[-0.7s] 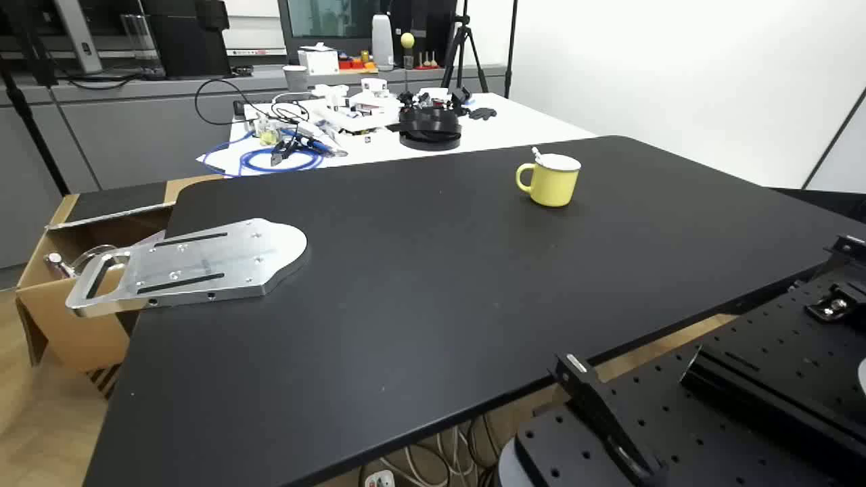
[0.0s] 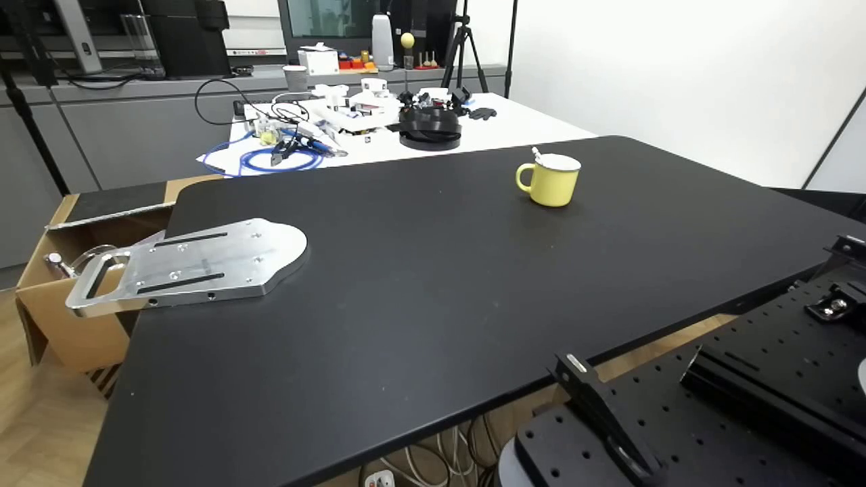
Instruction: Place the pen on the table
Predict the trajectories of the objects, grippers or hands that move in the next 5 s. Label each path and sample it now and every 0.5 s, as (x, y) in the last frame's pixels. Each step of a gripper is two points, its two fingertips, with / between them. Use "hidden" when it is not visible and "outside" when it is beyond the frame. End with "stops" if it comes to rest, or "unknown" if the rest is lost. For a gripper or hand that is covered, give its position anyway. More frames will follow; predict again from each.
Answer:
gripper: outside outside outside outside outside (545, 19)/(522, 27) (531, 55)/(508, 63) (519, 81)/(497, 88) (524, 100)/(502, 108) (539, 114)/(518, 121) (540, 114)/(519, 122)

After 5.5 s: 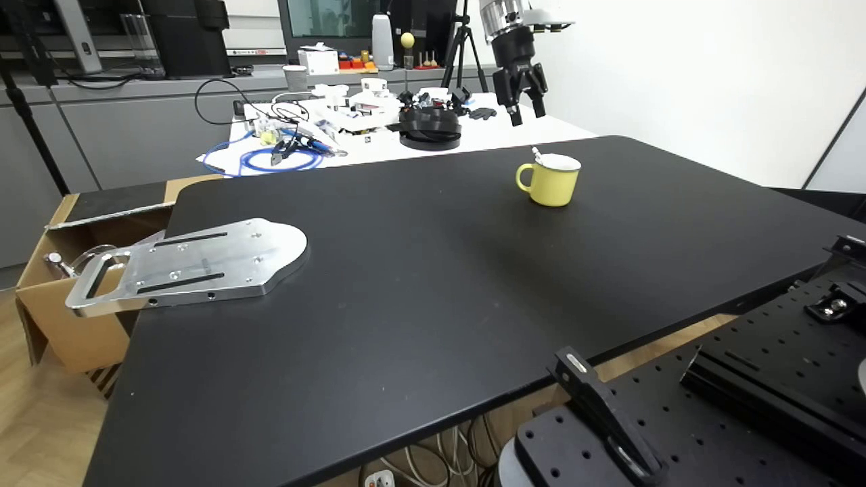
black and white pen: (549, 173) (549, 173) (549, 173) (549, 172) (550, 171) (554, 151) (552, 129) (543, 118) (517, 162) (514, 205) (513, 225)
gripper: (539, 118)/(518, 126) (538, 134)/(518, 143) (533, 146)/(518, 154) (530, 149)/(525, 152) (532, 149)/(531, 150) (536, 133)/(534, 134) (544, 93)/(543, 93) (523, 90)/(522, 90) (489, 140)/(488, 141) (489, 182)/(488, 182) (478, 166)/(465, 170)

